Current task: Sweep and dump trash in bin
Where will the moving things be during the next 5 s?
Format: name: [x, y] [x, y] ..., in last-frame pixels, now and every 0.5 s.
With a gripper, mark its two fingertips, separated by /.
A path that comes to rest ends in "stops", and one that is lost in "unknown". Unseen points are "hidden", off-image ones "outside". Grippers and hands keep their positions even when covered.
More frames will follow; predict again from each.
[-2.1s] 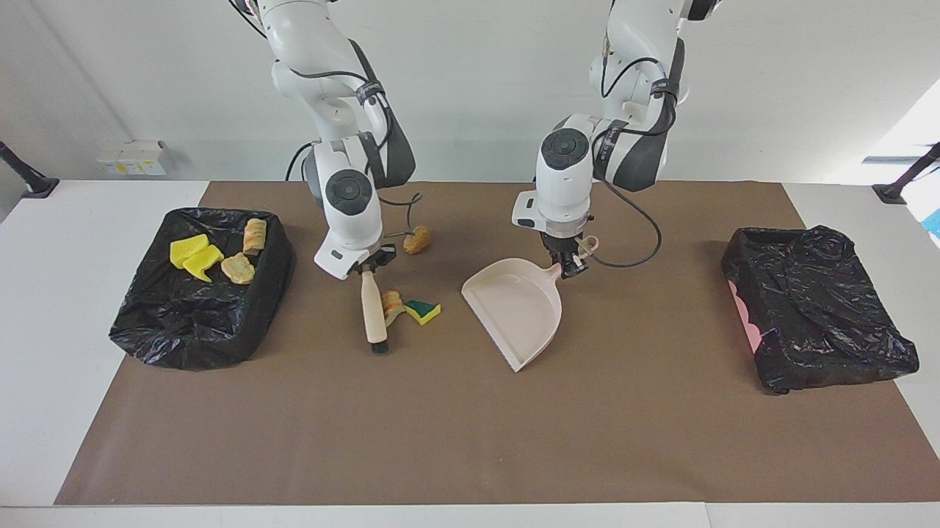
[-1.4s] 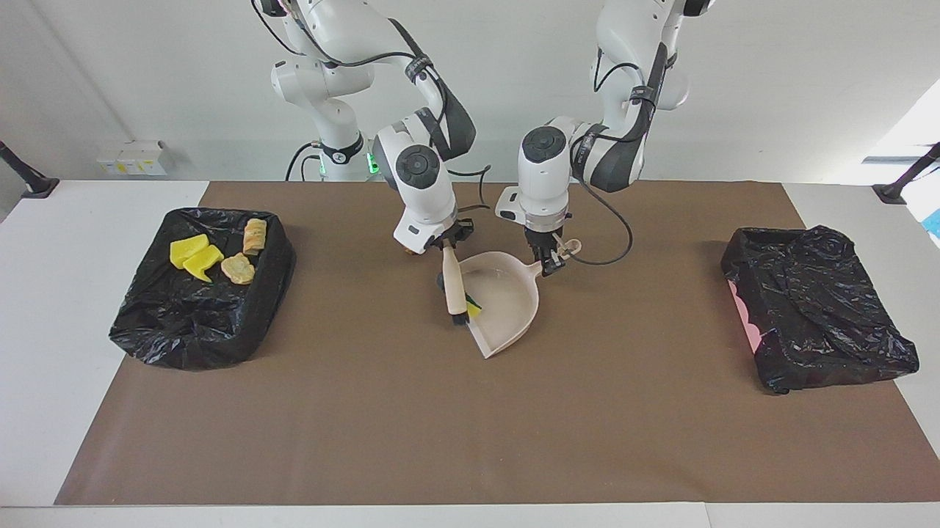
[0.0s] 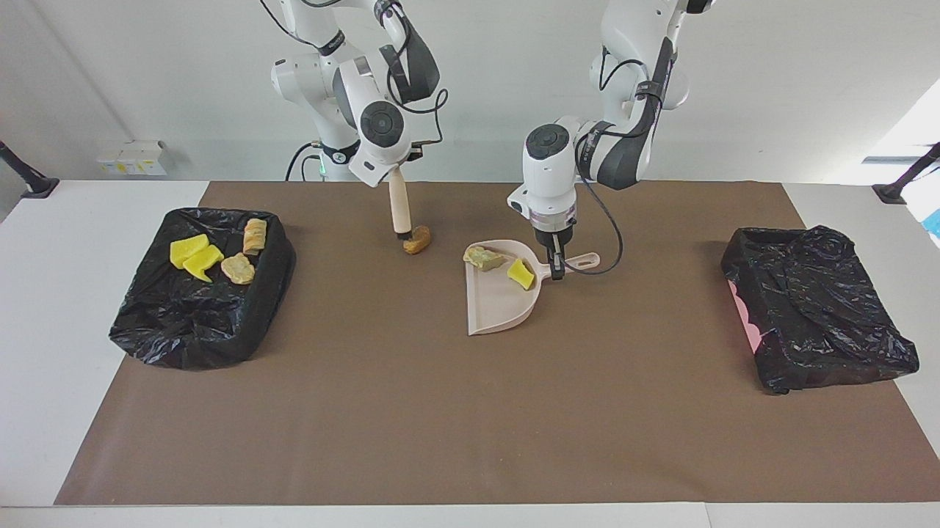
beige hand brush: [399, 199] [372, 215] [389, 218] [429, 227] [476, 244] [478, 243] [451, 229] [468, 220] [491, 217] stops
pale pink dustpan: [507, 283] [509, 274] [510, 273] [510, 273] [512, 273] [514, 274] [525, 277] [585, 281] [723, 263] [857, 243] [901, 253]
yellow and green sponge: [520, 273] [524, 265] [524, 264] [524, 264] [529, 272] [534, 280] [543, 282] [607, 283] [744, 253] [866, 227] [921, 238]
pale bread piece: [485, 257] [488, 248] [490, 246] [493, 247] [510, 251] [523, 255] [531, 257] [586, 257] [702, 235] [815, 220] [870, 234]
brown oval nugget: [417, 239] [417, 239] [417, 239] [441, 247] [492, 267] [513, 280] [518, 284] [581, 288] [723, 267] [856, 247] [911, 261]
robot's left gripper: [555, 268]/[557, 279] [559, 261]/[560, 272] [559, 261]/[561, 272] [560, 260]/[562, 271] [561, 260]/[563, 270] [561, 260]/[564, 270] [568, 263]/[571, 273] [634, 255]/[641, 265] [763, 210]/[779, 217] [866, 182]/[887, 186] [928, 194]/outside
robot's right gripper: [389, 161]/[399, 160] [368, 180]/[378, 180] [392, 179]/[400, 181] [432, 188]/[440, 191] [498, 213]/[507, 215] [475, 203]/[484, 202] [437, 189]/[447, 188] [454, 185]/[464, 184] [487, 189]/[496, 189] [482, 197]/[503, 197] [467, 194]/[504, 194]

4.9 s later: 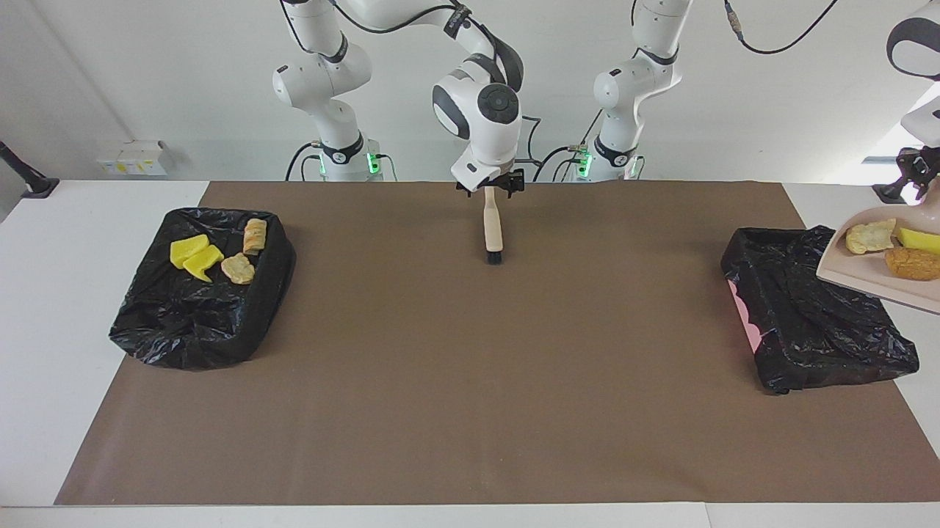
pale pink dustpan: [902, 255] [899, 248] [880, 246] [875, 243] [886, 239] [898, 234] [895, 232] [867, 240] [801, 263] [695, 298] [601, 319]
yellow and green sponge: [921, 241] [919, 232] [891, 233] [880, 236] [875, 241] [871, 245] [849, 277] [843, 283] stops
pale bread piece: [871, 236] [868, 228] [844, 225] [824, 233] [828, 230] [832, 227] [777, 244] [765, 248] hidden [765, 248] [765, 248]
brown oval nugget: [914, 263] [904, 256] [862, 255] [855, 255] [827, 266] [800, 277] [793, 280] [793, 280] hidden [793, 280] [793, 280]
robot's left gripper: [923, 196]/outside [929, 185]/outside [913, 181]/[932, 187] [917, 180]/[936, 186] [936, 170]/outside outside outside [932, 173]/outside [831, 203]/[850, 210] [706, 238]/[723, 243] [598, 262]/[614, 264]
robot's right gripper: [471, 194]/[507, 195] [449, 194]/[489, 193] [415, 192]/[459, 192] [340, 192]/[386, 191] [271, 198]/[321, 198] [232, 196]/[281, 201] [215, 190]/[265, 196] stops

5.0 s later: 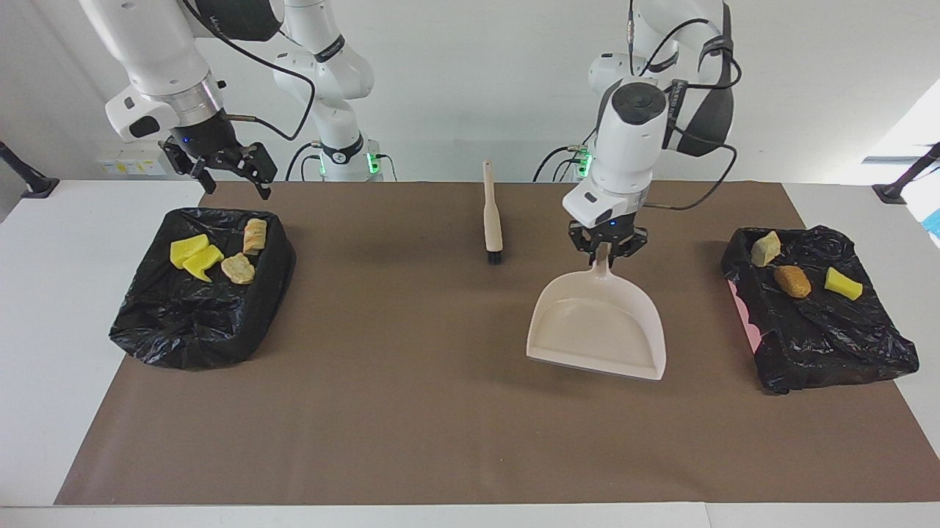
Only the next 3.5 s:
pale pink dustpan: [596, 320] [521, 352] [505, 364] stops
robot's left gripper: [592, 264]/[608, 266] [517, 296]/[531, 297] [500, 312]/[514, 312] [494, 313]/[508, 313] [492, 304]/[535, 305] [605, 257]/[655, 261] [722, 195]/[780, 201] [726, 162]/[785, 168]

